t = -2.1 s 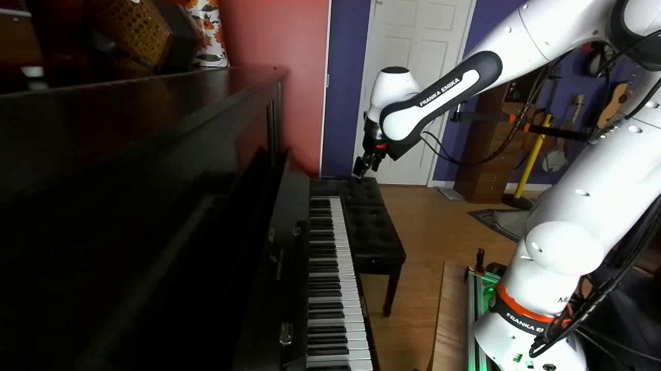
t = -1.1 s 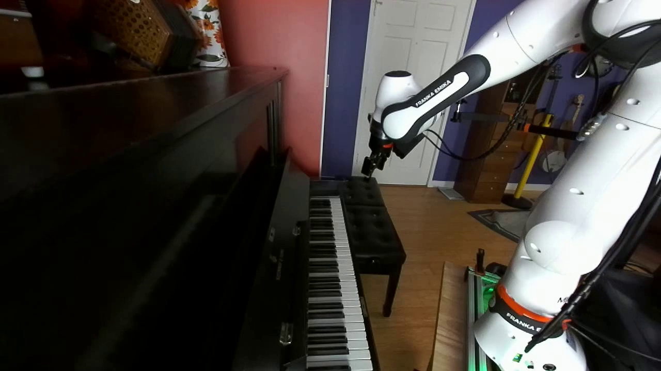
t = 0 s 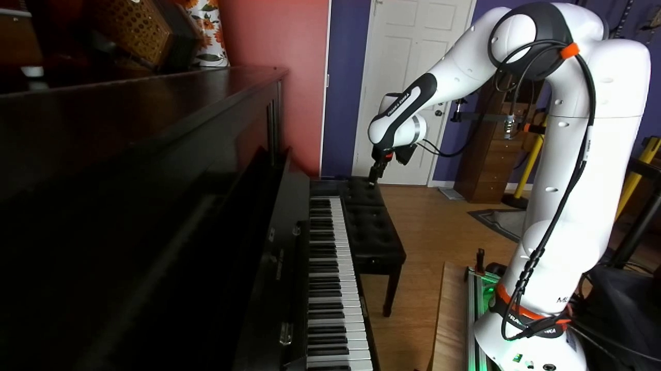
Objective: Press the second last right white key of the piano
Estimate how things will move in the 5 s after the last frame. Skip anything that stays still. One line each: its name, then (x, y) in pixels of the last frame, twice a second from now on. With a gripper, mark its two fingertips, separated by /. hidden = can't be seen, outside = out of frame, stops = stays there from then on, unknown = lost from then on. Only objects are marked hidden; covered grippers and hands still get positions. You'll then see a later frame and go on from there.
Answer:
gripper: (379, 179)/(372, 190) (379, 179)/(372, 190) (379, 175)/(371, 185) (366, 176)/(361, 186) (356, 185)/(353, 192) (346, 192)/(346, 194) (344, 193)/(344, 193) (344, 193)/(344, 194) (343, 196)/(343, 196) stops

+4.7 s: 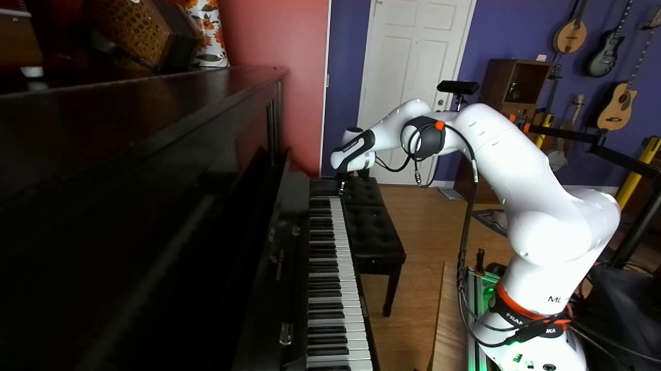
gripper: (341, 198)/(341, 198) (340, 199)/(340, 200) (339, 201)/(339, 201) (339, 202)/(339, 202) (339, 202)/(339, 202) (339, 202)/(339, 202) (339, 202)/(339, 202) (339, 197)/(339, 197) (339, 188)/(339, 188) (339, 184)/(339, 184) (340, 179)/(340, 181)

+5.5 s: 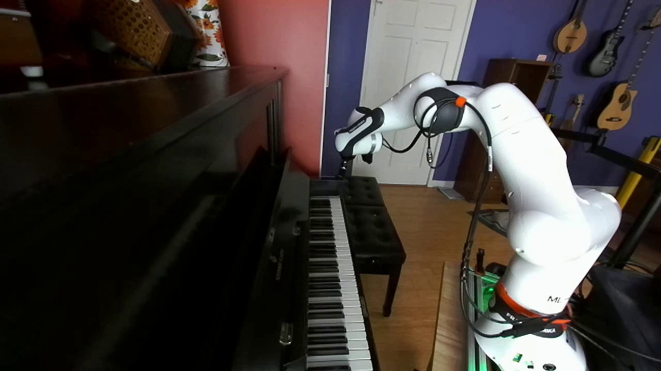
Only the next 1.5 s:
gripper: (341, 171)/(340, 180) (344, 163)/(342, 176) (349, 160)/(346, 172) (357, 159)/(351, 171)

